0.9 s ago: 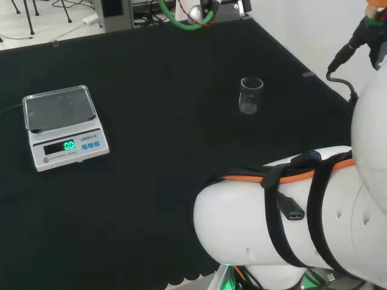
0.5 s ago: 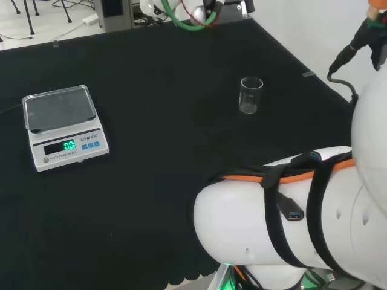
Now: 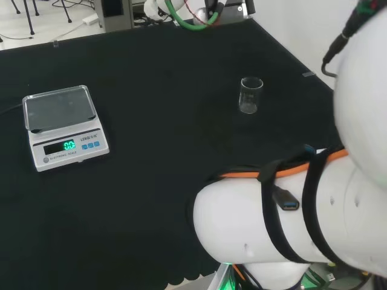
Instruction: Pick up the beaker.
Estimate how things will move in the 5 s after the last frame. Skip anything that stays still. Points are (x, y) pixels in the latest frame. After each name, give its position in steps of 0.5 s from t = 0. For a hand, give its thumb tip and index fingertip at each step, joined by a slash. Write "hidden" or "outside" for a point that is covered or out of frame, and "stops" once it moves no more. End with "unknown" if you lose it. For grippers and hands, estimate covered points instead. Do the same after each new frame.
white five-fingered robot hand: (151, 11)/(200, 15) (171, 22)/(216, 23) (192, 34)/(231, 32) (210, 43)/(245, 39) (222, 53)/(256, 47) (227, 65)/(260, 58) (231, 77)/(264, 69) (230, 83)/(263, 75) (228, 89)/(260, 80) (240, 90)/(262, 82) (245, 91)/(261, 83)

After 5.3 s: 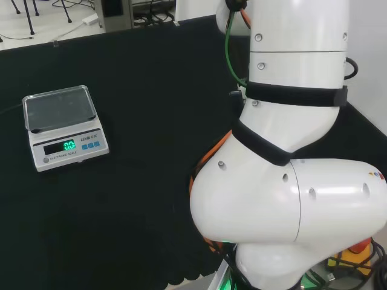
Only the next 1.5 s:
clear glass beaker: hidden (243, 89) (231, 78) (209, 62)
white five-fingered robot hand: (243, 92)/(259, 83) (234, 89)/(251, 79) (224, 79)/(240, 67) (201, 64)/(216, 52)

